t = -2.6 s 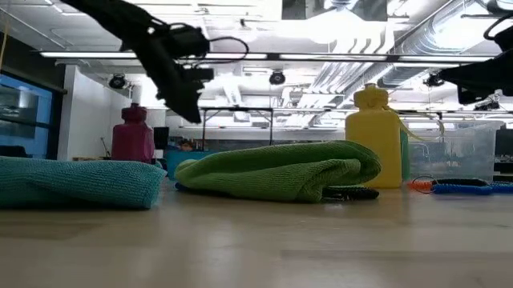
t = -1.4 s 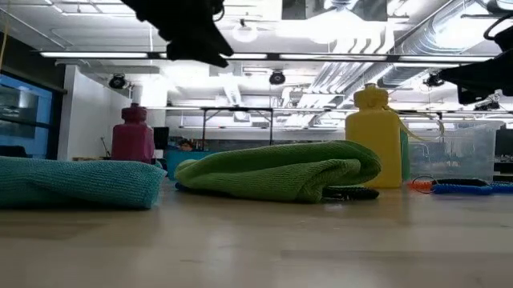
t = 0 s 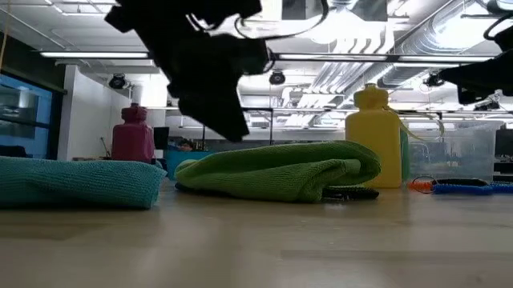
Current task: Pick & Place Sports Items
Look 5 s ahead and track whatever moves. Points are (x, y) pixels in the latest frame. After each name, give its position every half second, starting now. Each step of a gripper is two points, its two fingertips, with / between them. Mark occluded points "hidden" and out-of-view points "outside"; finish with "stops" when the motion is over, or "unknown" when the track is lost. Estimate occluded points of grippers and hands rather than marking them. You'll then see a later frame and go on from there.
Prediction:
green microfiber towel: (277, 171) (277, 171) (277, 171) (277, 171) (277, 171) (278, 172) (278, 164) (266, 119) (281, 68) (287, 83) (307, 113)
left gripper: (238, 142)/(248, 134) (229, 156)/(242, 148) (216, 163)/(231, 158) (215, 164)/(230, 160) (214, 166)/(227, 162) (217, 163)/(224, 161) (229, 135)/(236, 132) (257, 57)/(264, 54) (279, 14)/(284, 10) (289, 37)/(293, 34) (306, 72)/(310, 70)

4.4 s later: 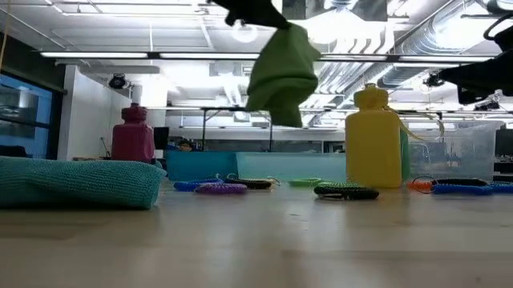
green microfiber towel: (283, 77) (303, 107) (296, 137) (296, 149) (299, 153) (303, 155) stops
left gripper: (285, 30)/(290, 26) (303, 65)/(307, 62) (295, 101)/(299, 98) (299, 121)/(303, 119) (307, 122)/(308, 111) (314, 119)/(313, 97) (299, 100)/(310, 90) (293, 87)/(313, 82) (307, 86)/(325, 77) (285, 100)/(306, 88) (259, 118)/(283, 108)

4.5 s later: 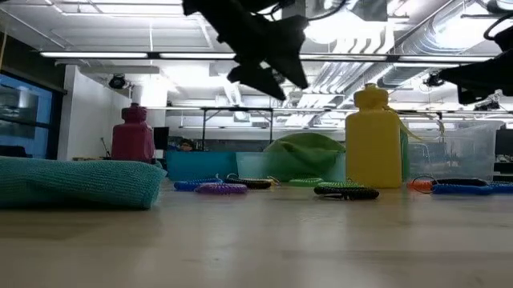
black coil wristband: (248, 184) (248, 184) (248, 184) (248, 184) (248, 184) (248, 184) (244, 184) (245, 159) (247, 126) (237, 126) (220, 130)
left gripper: (285, 100)/(306, 88) (259, 118)/(283, 108) (233, 136)/(260, 127) (225, 157)/(250, 150) (223, 174)/(248, 170) (224, 177)/(243, 175) (226, 182)/(237, 181) (231, 161)/(238, 160) (235, 130)/(241, 129) (227, 130)/(233, 129) (211, 134)/(216, 133)

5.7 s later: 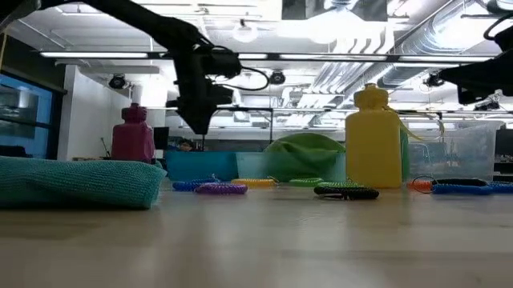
purple coil wristband: (221, 189) (221, 189) (221, 189) (221, 189) (221, 189) (221, 189) (221, 189) (221, 189) (221, 189) (224, 189) (236, 189)
left gripper: (199, 135)/(205, 134) (200, 134)/(208, 134) (209, 132)/(219, 133) (208, 122)/(218, 123) (201, 116)/(215, 113) (197, 117)/(215, 115) (202, 137)/(223, 136) (209, 157)/(231, 156) (202, 166)/(226, 168) (199, 181)/(221, 183) (209, 179)/(223, 180)

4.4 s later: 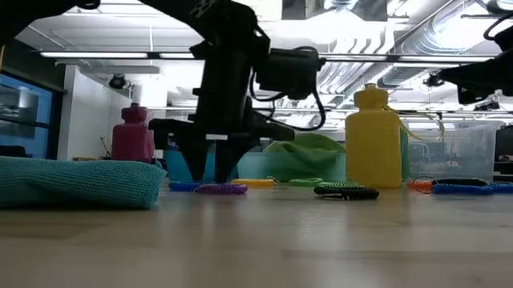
blue coil wristband: (193, 186) (200, 185) (207, 183) (219, 137) hidden hidden hidden hidden hidden hidden hidden
purple coil wristband: (221, 189) (233, 189) (245, 190) stops
left gripper: (197, 182)/(221, 184) (207, 179)/(222, 180) (216, 177)/(224, 177) (230, 130)/(236, 129) (224, 120)/(230, 120) (213, 119)/(219, 120) (203, 118)/(208, 120) (209, 115)/(218, 113) (243, 84)/(250, 72) (264, 68)/(271, 49) (268, 50)/(275, 33)

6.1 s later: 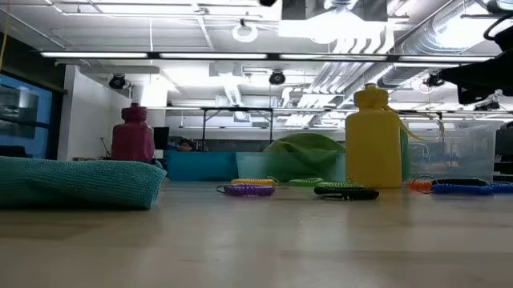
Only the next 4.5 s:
purple coil wristband: (248, 190) (248, 190) (248, 190) (248, 190) (248, 190) (248, 190) (248, 190) (235, 188) (222, 160) (240, 95)
left gripper: (269, 6)/(276, 0) (262, 42)/(268, 16) (239, 106)/(253, 92) (227, 155)/(247, 149) (230, 176)/(249, 175) (231, 183)/(250, 184) (233, 186)/(248, 189) (230, 185)/(237, 186) (224, 157)/(231, 157) (240, 94)/(247, 93)

